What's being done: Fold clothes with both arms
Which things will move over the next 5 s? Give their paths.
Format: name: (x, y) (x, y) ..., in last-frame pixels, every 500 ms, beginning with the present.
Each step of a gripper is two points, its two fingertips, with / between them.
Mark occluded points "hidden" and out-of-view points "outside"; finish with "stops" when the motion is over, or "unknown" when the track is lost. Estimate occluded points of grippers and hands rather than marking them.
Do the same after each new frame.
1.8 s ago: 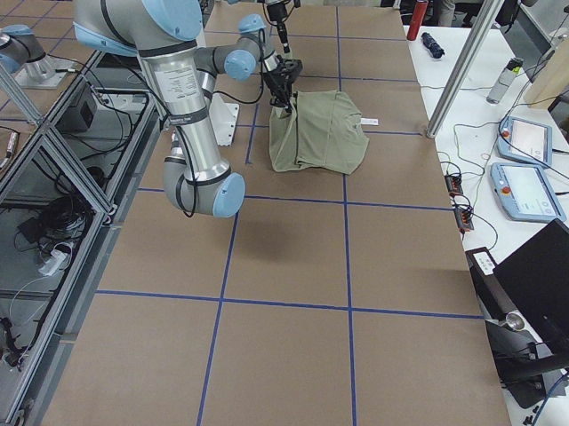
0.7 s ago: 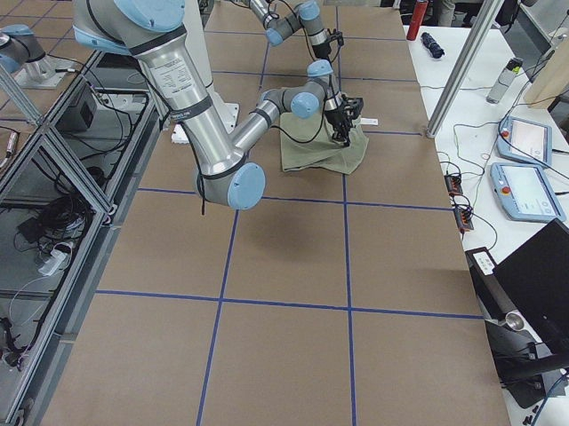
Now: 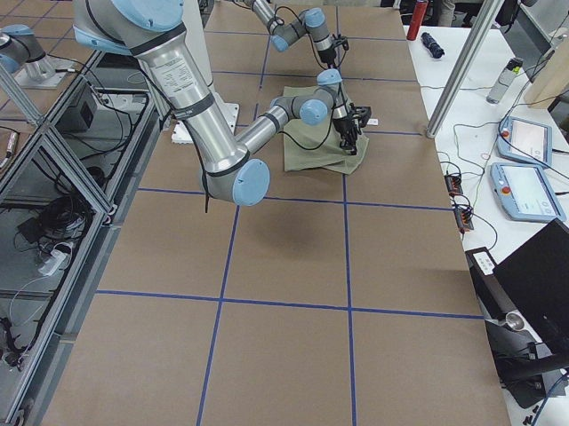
robot's left gripper: (337, 84)/(337, 85) (342, 86)/(342, 86) (343, 82)/(343, 88) (332, 71)/(330, 79) (310, 72)/(311, 75) (296, 85)/(298, 87) (290, 89)/(292, 92) stops
robot's right gripper: (355, 154)/(354, 154) (355, 161)/(355, 161) (357, 156)/(354, 163) (355, 142)/(352, 157) (353, 138)/(351, 154) stops

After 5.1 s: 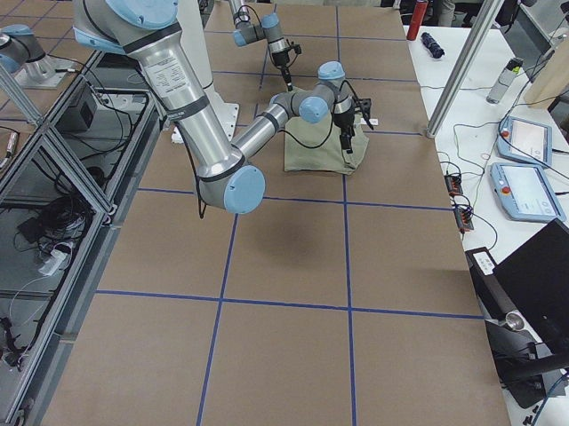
olive green shirt: (324, 130) (331, 124) (339, 118) (350, 113) (358, 110) stops
robot's left gripper: (291, 92)/(291, 92) (306, 83)/(306, 83) (339, 74)/(339, 74) (376, 76)/(376, 76) (381, 70)/(380, 72) (367, 62)/(365, 69) (364, 62)/(362, 69) stops
robot's right gripper: (352, 137)/(350, 153) (352, 137)/(350, 153) (352, 137)/(350, 153) (351, 137)/(349, 153) (346, 131)/(342, 147) (349, 124)/(341, 136) (339, 128)/(331, 139) (336, 133)/(329, 143) (335, 136)/(329, 143) stops

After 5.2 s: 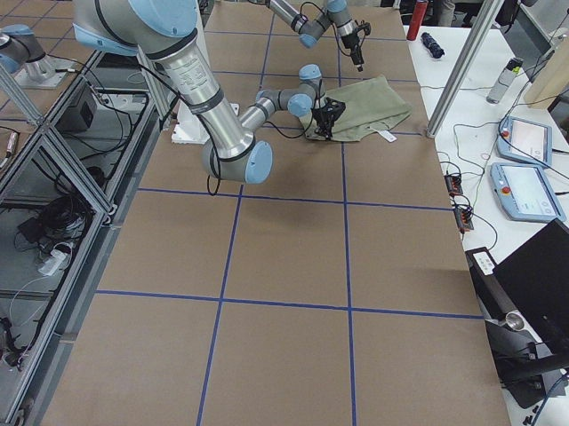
olive green shirt: (358, 111) (347, 116) (336, 120) (325, 125) stops
robot's right gripper: (331, 138)/(328, 141) (324, 139)/(324, 139) (287, 135)/(287, 135) (278, 132)/(274, 138) (286, 127)/(284, 140) (278, 128)/(283, 139) (272, 130)/(276, 140) (273, 134)/(274, 137) (273, 134)/(274, 135) (273, 142)/(273, 142) (268, 148)/(268, 148)

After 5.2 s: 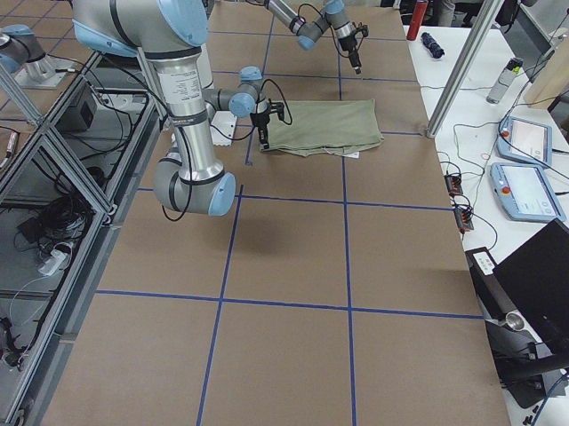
robot's left gripper: (359, 69)/(358, 75) (357, 70)/(356, 75) (337, 75)/(337, 77) (297, 80)/(300, 79) (275, 93)/(279, 92) (267, 99)/(272, 98) (266, 102)/(270, 101) stops
robot's right gripper: (267, 148)/(267, 149) (283, 130)/(283, 142) (293, 114)/(288, 133) (299, 118)/(290, 137) stops

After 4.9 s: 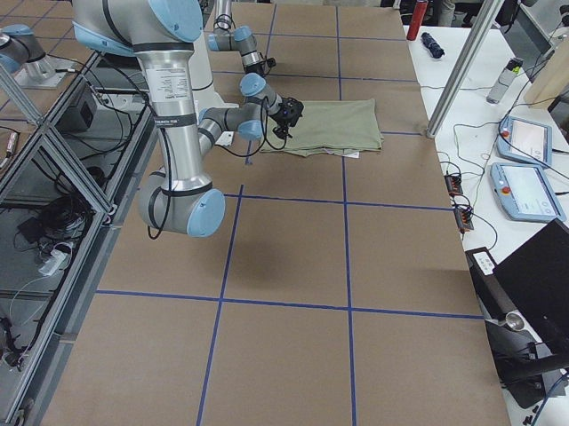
olive green shirt: (322, 127) (322, 127) (322, 127) (322, 127) (322, 126) (322, 126) (322, 125) (322, 124) (322, 123) (315, 123) (308, 124)
robot's left gripper: (264, 104)/(267, 105) (266, 107)/(267, 107) (267, 106)/(268, 106) (268, 105)/(268, 105) (268, 105)/(268, 105) (268, 105)/(268, 105) (268, 105)/(268, 105) (268, 105)/(268, 105) (265, 93)/(265, 93) (255, 66)/(255, 66) (267, 75)/(267, 75)
robot's right gripper: (301, 118)/(291, 137) (301, 117)/(291, 136) (296, 121)/(285, 138) (277, 126)/(265, 140) (275, 135)/(263, 148) (276, 137)/(265, 149) (276, 138)/(268, 147) (274, 141)/(273, 142) (273, 125)/(272, 126) (257, 102)/(256, 103) (269, 111)/(268, 113)

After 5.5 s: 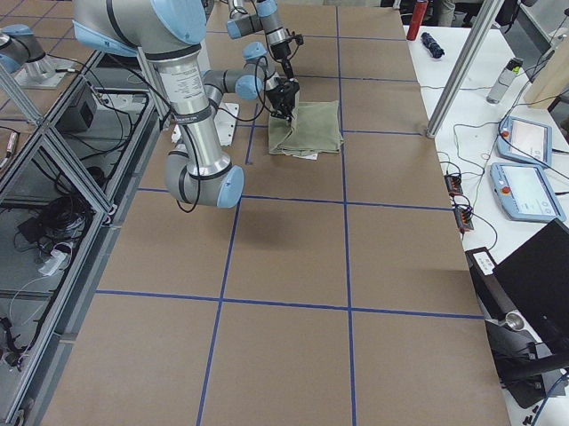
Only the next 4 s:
robot's left gripper: (293, 88)/(293, 88) (313, 92)/(313, 92) (318, 97)/(318, 97) (319, 98)/(319, 99) (325, 86)/(325, 91) (327, 80)/(326, 86) stops
robot's right gripper: (292, 121)/(291, 122) (312, 125)/(311, 126) (324, 133)/(323, 134) (329, 134)/(327, 136) (333, 121)/(328, 130) (318, 124)/(314, 133) (335, 134)/(331, 141) (358, 145)/(354, 153) (350, 127)/(346, 134)

